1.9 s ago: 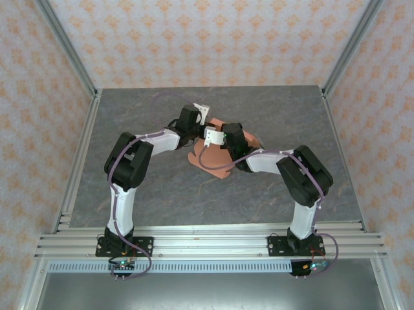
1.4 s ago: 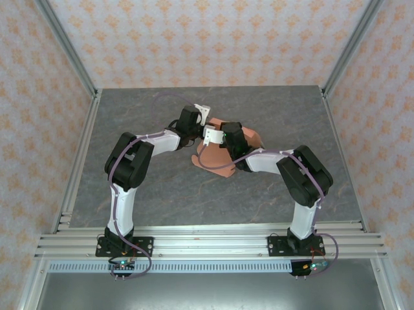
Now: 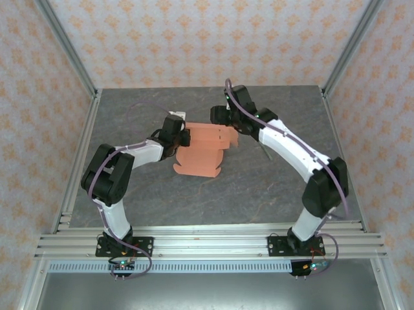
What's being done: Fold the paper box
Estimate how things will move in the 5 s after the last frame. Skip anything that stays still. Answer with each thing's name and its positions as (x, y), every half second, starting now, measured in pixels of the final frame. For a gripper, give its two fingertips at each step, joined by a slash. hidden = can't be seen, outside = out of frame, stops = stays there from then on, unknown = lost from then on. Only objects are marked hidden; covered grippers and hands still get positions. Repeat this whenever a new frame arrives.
robot's right gripper: (215, 113)/(230, 113) (211, 123)/(223, 126) (210, 124)/(216, 127) (213, 124)/(221, 129) (218, 147)/(231, 149) (217, 144)/(231, 147) (214, 139)/(225, 141) (209, 139)/(217, 140) (209, 141)/(218, 142) (239, 128)/(251, 129) (247, 128)/(256, 130)

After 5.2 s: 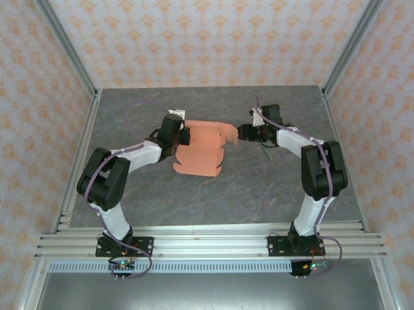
robot's right gripper: (238, 133)/(246, 134) (229, 141)/(237, 140) (225, 144)/(232, 143) (221, 141)/(227, 140) (219, 139)/(225, 137) (217, 138)/(223, 135) (215, 138)/(221, 135) (214, 135)/(220, 132) (226, 142)/(238, 141) (222, 153)/(233, 155) (220, 154)/(231, 158)

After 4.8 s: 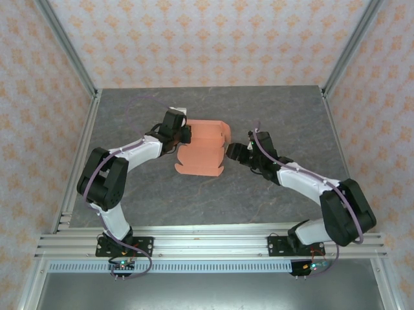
salmon pink paper box: (202, 147) (202, 144) (201, 142) (201, 140) (202, 142) (202, 142) (202, 142) (202, 141) (202, 140) stops
robot's right gripper: (229, 150)/(240, 154) (221, 156)/(224, 158) (226, 155)/(226, 155) (224, 149)/(224, 149) (236, 139)/(243, 144) (244, 116)/(252, 117) (223, 136)/(230, 133) (218, 133)/(225, 130) (214, 131)/(221, 127) (215, 125)/(219, 122) (219, 122)/(220, 121)

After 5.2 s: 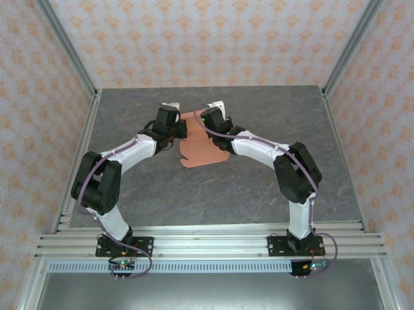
salmon pink paper box: (203, 138) (200, 141) (197, 143) (194, 146) (186, 161) (185, 168) (191, 163) (191, 161) (191, 161) stops
robot's left gripper: (182, 125)/(183, 125) (183, 124)/(184, 124) (180, 128)/(181, 128) (176, 131)/(177, 131) (172, 148)/(173, 148) (174, 154)/(175, 155) (179, 149)/(186, 153) (182, 130)/(194, 137) (131, 135)/(143, 133) (158, 175)/(162, 173) (170, 167)/(173, 165)
robot's right gripper: (219, 121)/(219, 121) (221, 120)/(222, 120) (213, 126)/(226, 125) (215, 134)/(232, 132) (229, 149)/(245, 148) (235, 152)/(252, 151) (236, 153)/(253, 152) (221, 156)/(235, 155) (215, 148)/(227, 148) (217, 152)/(227, 151) (219, 157)/(227, 156)

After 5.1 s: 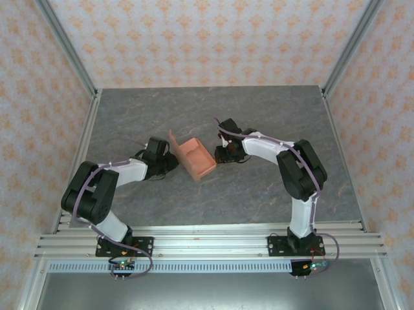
salmon pink paper box: (193, 157) (199, 149) (202, 147) stops
robot's left gripper: (172, 164)/(175, 162) (183, 147)/(186, 146) (179, 137)/(183, 135) (166, 132)/(170, 130) (164, 130)/(168, 128) (163, 131)/(168, 129) (163, 132)/(168, 130) (162, 135)/(167, 134) (160, 156)/(164, 154) (171, 165)/(177, 163) (183, 163)/(189, 161)
robot's right gripper: (219, 160)/(227, 159) (216, 170)/(222, 170) (225, 157)/(235, 157) (224, 140)/(228, 141) (220, 146)/(224, 147) (220, 148)/(222, 148) stops

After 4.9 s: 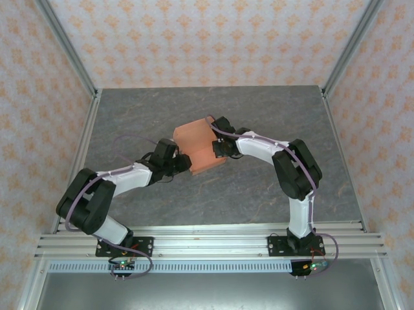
robot's left gripper: (183, 165)/(189, 162) (184, 161)/(190, 159) (185, 160)/(191, 157) (185, 159)/(191, 157) (186, 159)/(192, 157) (186, 159)/(192, 157) (185, 159)/(191, 157) (184, 160)/(190, 158) (183, 161)/(190, 159) (181, 155)/(191, 152) (167, 155)/(180, 152)
robot's right gripper: (222, 150)/(223, 150) (224, 148)/(226, 148) (225, 146)/(227, 145) (224, 146)/(227, 146) (224, 147)/(228, 146) (224, 147)/(229, 146) (223, 152)/(233, 151) (218, 147)/(230, 148) (218, 148)/(232, 149) (227, 140)/(242, 141) (237, 141)/(253, 142)

